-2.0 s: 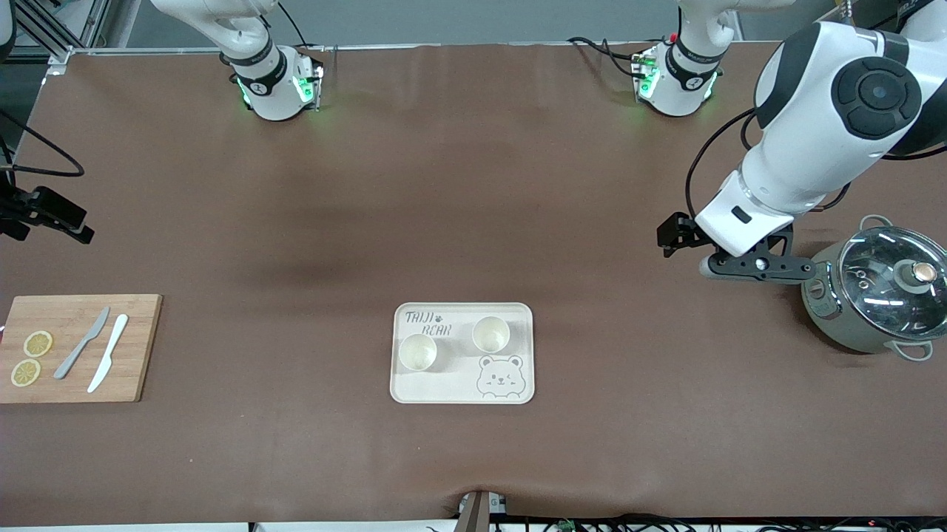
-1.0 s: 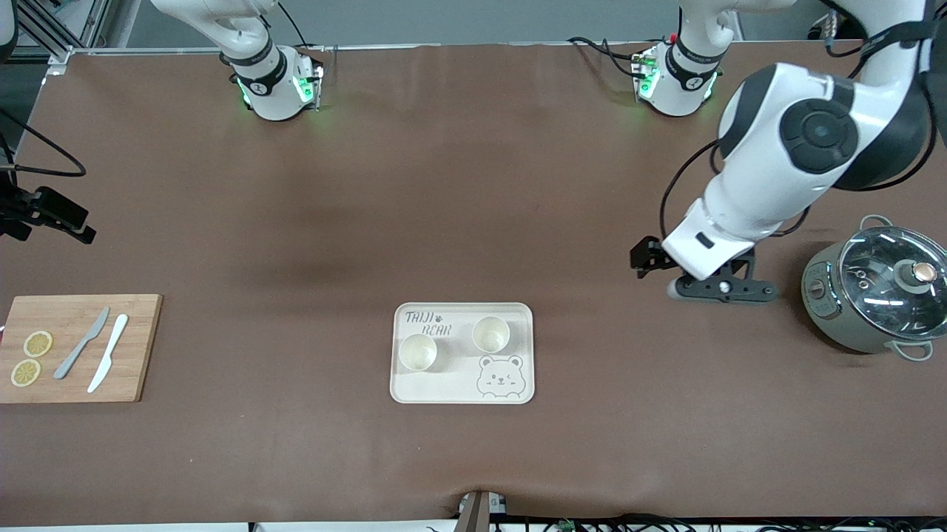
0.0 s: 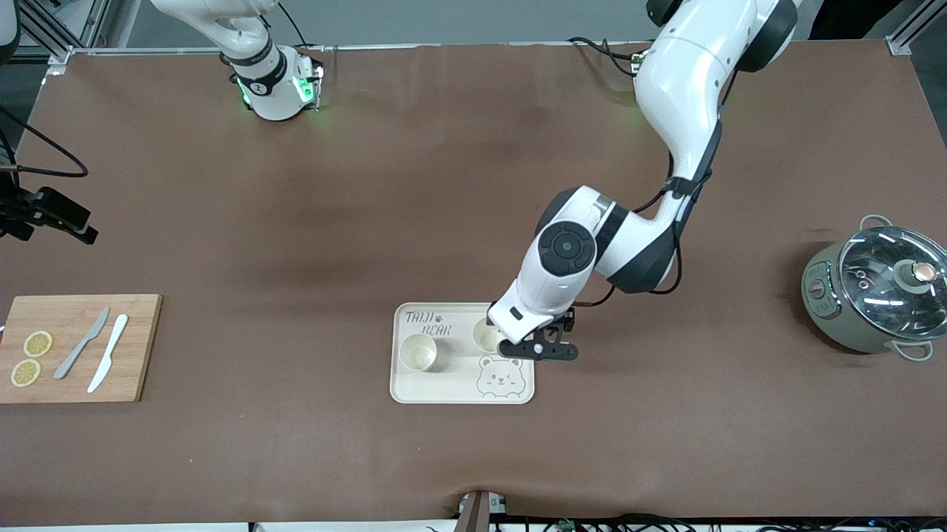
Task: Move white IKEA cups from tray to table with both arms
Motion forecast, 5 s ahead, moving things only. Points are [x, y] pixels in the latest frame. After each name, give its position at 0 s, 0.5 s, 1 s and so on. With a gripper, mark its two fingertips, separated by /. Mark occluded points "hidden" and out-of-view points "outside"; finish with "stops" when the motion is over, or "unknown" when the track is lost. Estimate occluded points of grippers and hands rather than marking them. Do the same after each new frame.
white cup: [491, 334] hidden hidden hidden [491, 334] [526, 311] [562, 288] [598, 266] [637, 252] [646, 249] [636, 253]
white cup: [417, 353] [417, 353] [417, 353] [417, 353] [417, 353] [417, 353] [417, 353] [417, 353] [417, 353] [413, 356] [374, 374]
robot's left gripper: [502, 327]/[546, 330] [488, 338]/[530, 342] [482, 335]/[522, 336] [486, 340]/[519, 340] [501, 342]/[504, 342] [507, 339]/[509, 339] [559, 314]/[561, 314] [612, 269]/[614, 269] [657, 256]/[658, 257] [659, 252]/[660, 252] [648, 256]/[649, 257]
robot's right gripper: [34, 236]/[93, 239] [35, 237]/[94, 239] [70, 247]/[128, 248] [165, 290]/[214, 290] [258, 327]/[302, 333] [336, 340]/[377, 346] [369, 347]/[408, 353] [383, 345]/[422, 352] [396, 351]/[410, 353] [404, 352]/[405, 352] [362, 371]/[363, 372]

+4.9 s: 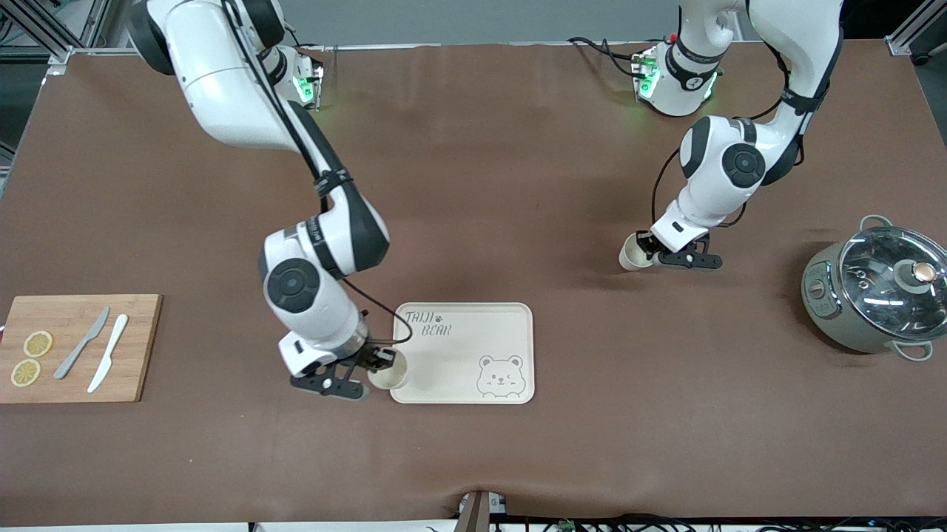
white cup: [388, 369] [305, 395] [231, 399] [181, 394] [195, 387] [204, 386] stops
robot's left gripper: [649, 256]/[650, 256] [646, 259]/[649, 259] [633, 261]/[663, 264] [638, 251]/[681, 258] [655, 276]/[704, 284] [676, 278]/[729, 287] [666, 280]/[719, 283] [668, 283]/[721, 284] [676, 288]/[730, 288] [679, 286]/[733, 287] [734, 284]/[791, 286]
robot's right gripper: [373, 367]/[374, 367] [290, 395]/[291, 395] [211, 403]/[212, 403] [160, 400]/[161, 399] [175, 392]/[176, 392] [187, 392]/[188, 391] [184, 394]/[194, 391] [172, 397]/[201, 388] [153, 400]/[194, 387] [105, 387]/[151, 373] [45, 330]/[99, 322]

